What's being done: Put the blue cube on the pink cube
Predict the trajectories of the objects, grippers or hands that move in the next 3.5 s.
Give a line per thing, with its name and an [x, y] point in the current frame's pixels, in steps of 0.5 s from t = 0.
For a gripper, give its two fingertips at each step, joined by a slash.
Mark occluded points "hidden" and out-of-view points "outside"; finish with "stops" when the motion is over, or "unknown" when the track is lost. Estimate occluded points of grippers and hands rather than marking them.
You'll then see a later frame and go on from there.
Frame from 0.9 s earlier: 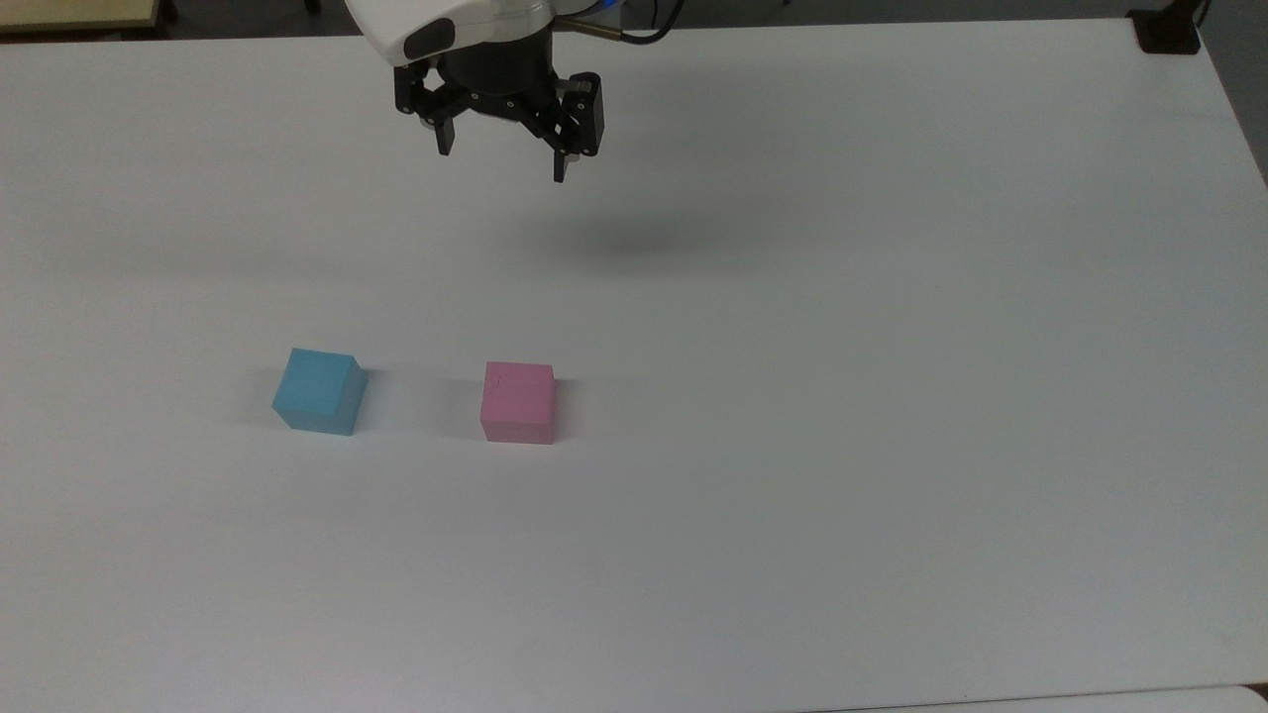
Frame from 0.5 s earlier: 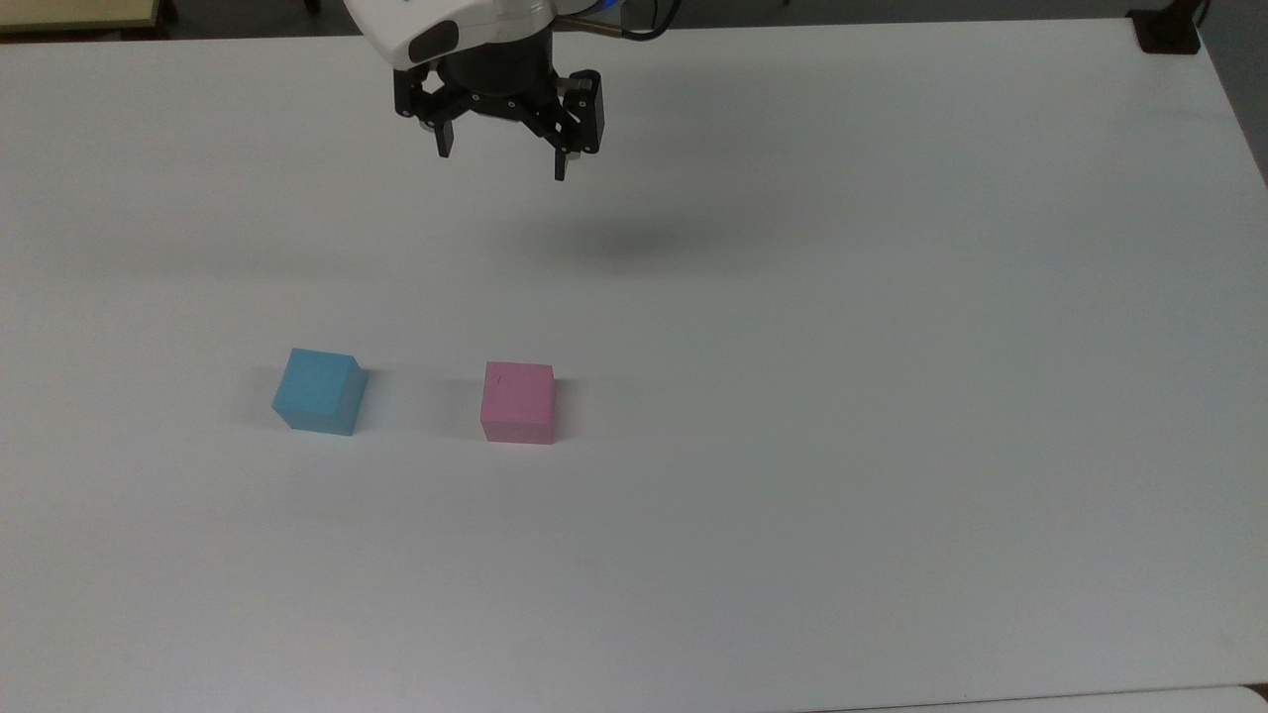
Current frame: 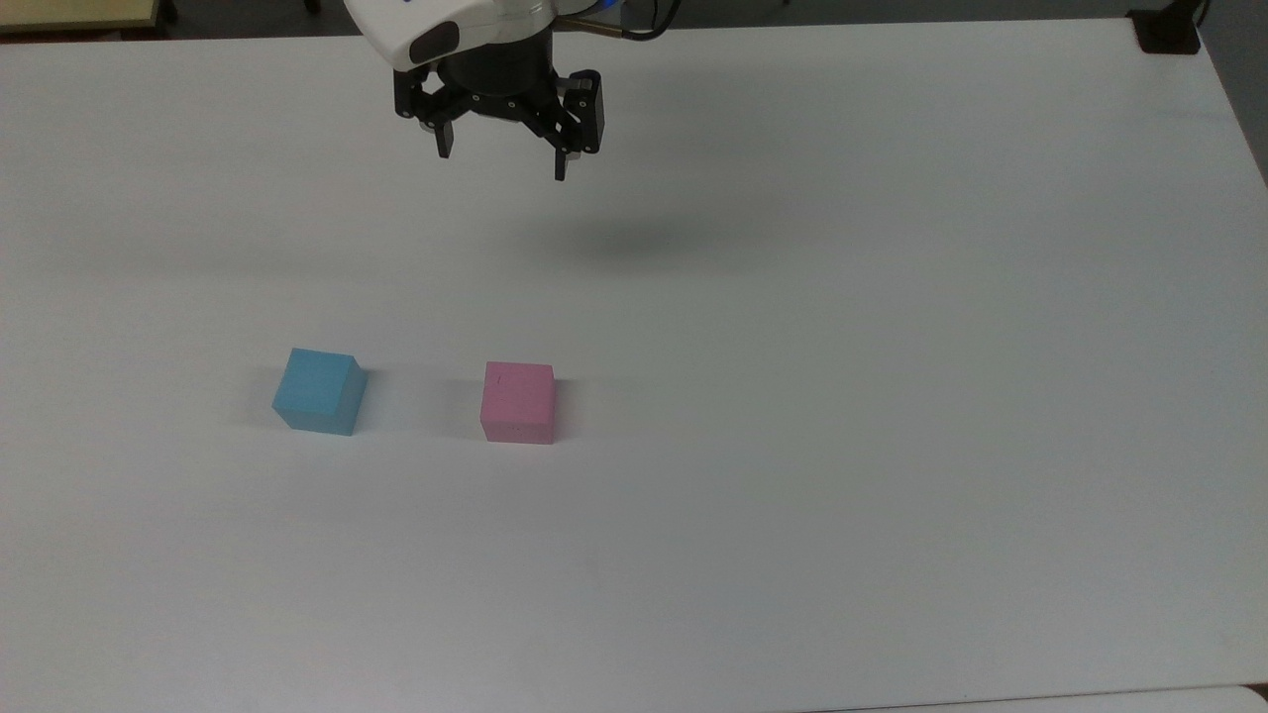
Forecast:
blue cube: [319, 392] [319, 392] [319, 392] [319, 392] [325, 392] [386, 378] [490, 376] [506, 375]
gripper: [449, 150]/[553, 169] [398, 177]/[503, 186] [290, 281]/[387, 296] [270, 360]/[358, 378] [281, 386]/[343, 401] [351, 367]/[408, 378] [468, 368]/[524, 378] [451, 336]/[548, 354]

